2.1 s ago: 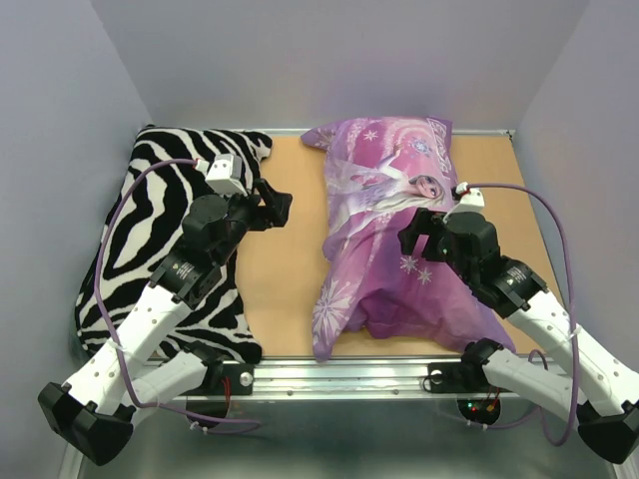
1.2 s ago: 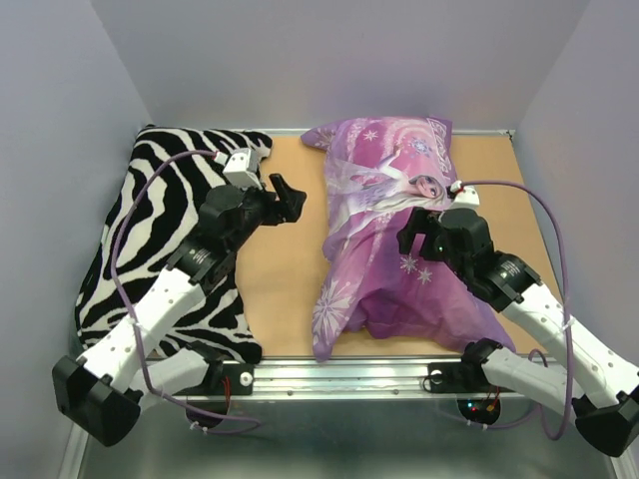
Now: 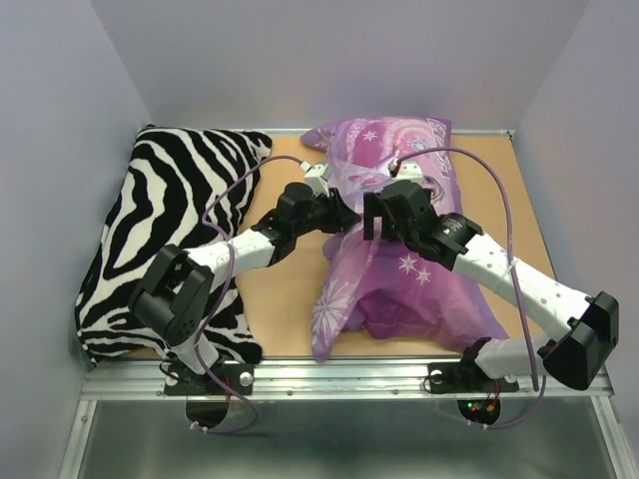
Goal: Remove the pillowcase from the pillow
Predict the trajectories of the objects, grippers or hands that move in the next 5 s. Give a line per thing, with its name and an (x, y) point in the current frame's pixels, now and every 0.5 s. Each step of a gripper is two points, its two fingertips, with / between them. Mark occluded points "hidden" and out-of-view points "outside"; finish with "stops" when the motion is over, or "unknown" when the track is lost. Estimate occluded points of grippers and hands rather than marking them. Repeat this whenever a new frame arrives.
pink and purple pillowcase: (399, 237) (392, 237) (357, 231) (352, 214) (366, 198) (374, 191) (374, 190) (381, 196) (387, 200) (437, 241) (451, 249)
robot's left gripper: (356, 217)/(360, 218) (355, 208)/(355, 208) (359, 202)/(359, 202) (393, 167)/(393, 167) (397, 153)/(398, 153) (398, 144)/(416, 143) (370, 106)/(392, 105) (272, 136)/(293, 127) (331, 178)/(336, 176) (406, 227)/(415, 227) (340, 172)/(355, 169)
robot's right gripper: (367, 223)/(402, 220) (378, 225)/(414, 226) (363, 213)/(397, 215) (385, 194)/(412, 202) (423, 163)/(452, 178) (417, 159)/(446, 169) (406, 175)/(433, 186) (411, 184)/(439, 196) (418, 145)/(449, 158) (412, 171)/(441, 183) (397, 189)/(426, 198)

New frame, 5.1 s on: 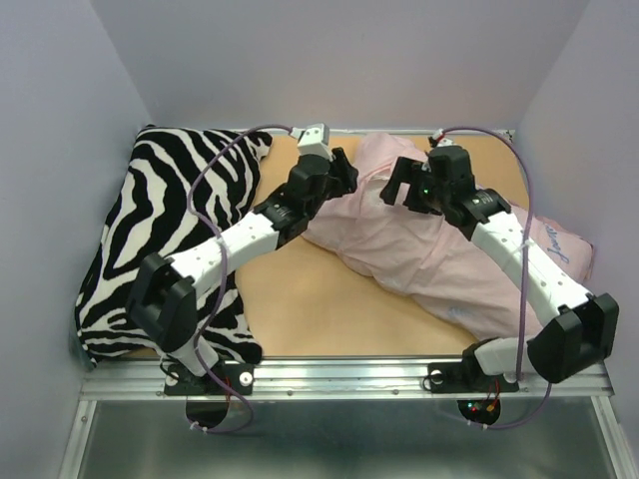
pink and purple pillowcase: (451, 249) (452, 249) (452, 249) (451, 249) (451, 248) (447, 243) (439, 240) (440, 242) (441, 243) (442, 244) (445, 247)
white pillow: hidden hidden (449, 247) (449, 247) (449, 246) (446, 241) (439, 237) (440, 239) (441, 241) stops
robot's left gripper: (340, 174)/(358, 172) (361, 177)/(370, 179) (344, 191)/(362, 194) (347, 192)/(365, 195) (347, 203)/(347, 203) (330, 205)/(330, 205) (326, 208)/(326, 208) (331, 212)/(331, 212) stops
robot's right gripper: (384, 192)/(414, 200) (378, 196)/(409, 202) (380, 195)/(411, 201) (385, 197)/(415, 203) (401, 211)/(407, 212) (428, 210)/(428, 210) (433, 203)/(439, 205) (368, 185)/(374, 184) (346, 205)/(375, 201) (353, 214)/(365, 213) (374, 207)/(374, 207)

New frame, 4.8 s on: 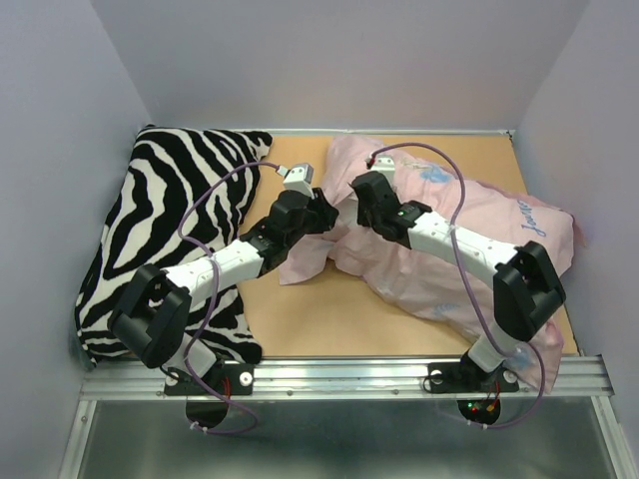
pink and purple pillowcase: (442, 245) (450, 249) (456, 241) (460, 234) (441, 211) (425, 200) (419, 196) (405, 194) (402, 196) (402, 195) (407, 196)
white pillow: (442, 242) (449, 244) (455, 237) (459, 229) (443, 208) (429, 197) (422, 192) (404, 192) stops
robot's left gripper: (328, 212)/(338, 211) (326, 211)/(326, 211) (318, 220)/(318, 220) (339, 239)/(339, 239) (364, 276)/(364, 276) (388, 302)/(388, 302) (387, 300)/(395, 305) (352, 272)/(366, 275) (315, 244)/(335, 244) (327, 240)/(327, 240) (318, 242)/(318, 242)
robot's right gripper: (366, 211)/(366, 211) (381, 207)/(381, 207) (397, 192)/(397, 192) (398, 192)/(398, 192) (396, 197)/(396, 197) (397, 204)/(397, 204) (388, 188)/(388, 188) (366, 168)/(366, 168) (370, 164)/(370, 164) stops

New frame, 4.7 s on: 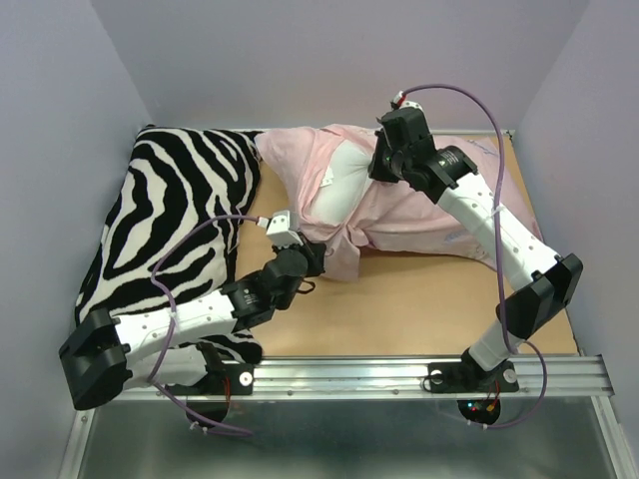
pink and purple pillowcase: (402, 195) (410, 198) (419, 204) (424, 214) (428, 220) (432, 222) (436, 214) (443, 205) (445, 201) (447, 193) (446, 193)
white pillow: (402, 192) (410, 195) (417, 202) (422, 213) (426, 220) (430, 221) (435, 213) (442, 204) (446, 198) (448, 191) (447, 191)
robot's left gripper: (322, 245)/(322, 245) (324, 242)/(324, 242) (332, 247)/(332, 247) (324, 284)/(324, 284) (325, 286)/(325, 286) (324, 287)/(324, 287) (335, 263)/(335, 263) (346, 252)/(346, 252) (349, 257)/(349, 257) (329, 289)/(339, 289) (345, 212)/(364, 209)
robot's right gripper: (372, 165)/(372, 165) (375, 159)/(375, 159) (387, 164)/(387, 164) (360, 202)/(378, 201) (319, 224)/(348, 214) (339, 244)/(352, 239) (366, 207)/(366, 207) (382, 193)/(382, 193) (382, 195)/(382, 195) (405, 154)/(405, 154) (396, 172)/(396, 172)

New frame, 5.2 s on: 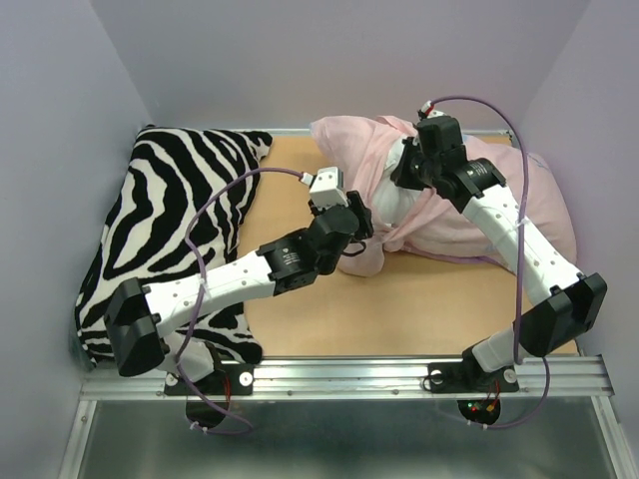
pink and purple pillowcase: (445, 195) (445, 195) (445, 195) (445, 198) (443, 205) (441, 204) (444, 212) (447, 217) stops
white pillow: (445, 193) (445, 193) (445, 193) (444, 197) (442, 203) (441, 202) (440, 216) (443, 222) stops
robot's left gripper: (348, 213)/(369, 211) (353, 213)/(374, 212) (354, 210)/(376, 208) (353, 221)/(353, 221) (333, 246)/(333, 246) (335, 247)/(335, 247) (332, 236)/(332, 236) (310, 222)/(320, 219) (328, 213)/(346, 212) (324, 193)/(324, 193) (273, 196)/(273, 196)
robot's right gripper: (393, 174)/(393, 174) (393, 175)/(393, 175) (392, 175)/(392, 175) (389, 181)/(389, 181) (384, 178)/(384, 178) (384, 170)/(384, 170) (391, 234)/(391, 234) (387, 261)/(387, 261) (386, 260)/(386, 260) (392, 251)/(392, 251) (410, 254)/(410, 254)

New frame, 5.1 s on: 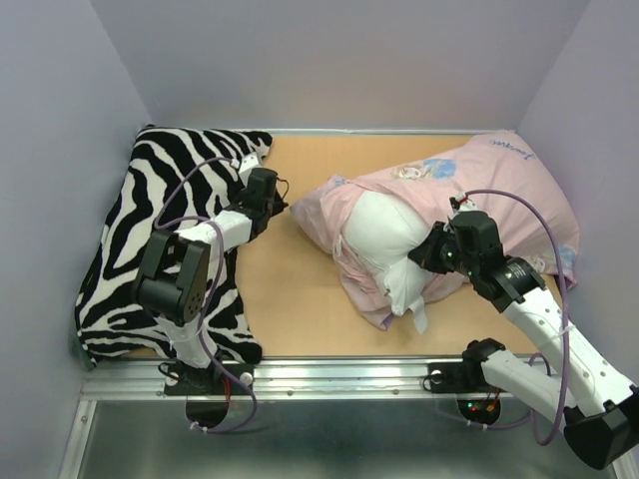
pink and purple pillowcase: (447, 220) (449, 220) (450, 220) (451, 220) (441, 213) (441, 211) (439, 212) (439, 211) (427, 207) stops
white pillow: (445, 224) (445, 224) (445, 223) (444, 223) (432, 214) (429, 206) (423, 202) (419, 200) (409, 194) (406, 194) (402, 194)
robot's left gripper: (279, 201)/(279, 201) (304, 197)/(320, 194) (328, 220)/(348, 220) (323, 217)/(323, 217) (303, 181)/(303, 181) (317, 196)/(318, 196) (306, 183)/(319, 179) (307, 209)/(332, 203) (309, 230)/(335, 221) (318, 216)/(341, 208) (328, 196)/(328, 196)
robot's right gripper: (410, 253)/(410, 253) (408, 250)/(408, 250) (407, 249)/(407, 249) (407, 249)/(407, 249) (411, 242)/(411, 242) (395, 214)/(395, 214) (377, 195)/(377, 195) (352, 190)/(352, 190) (339, 177)/(339, 177) (332, 182)/(332, 182) (316, 179)/(332, 183)

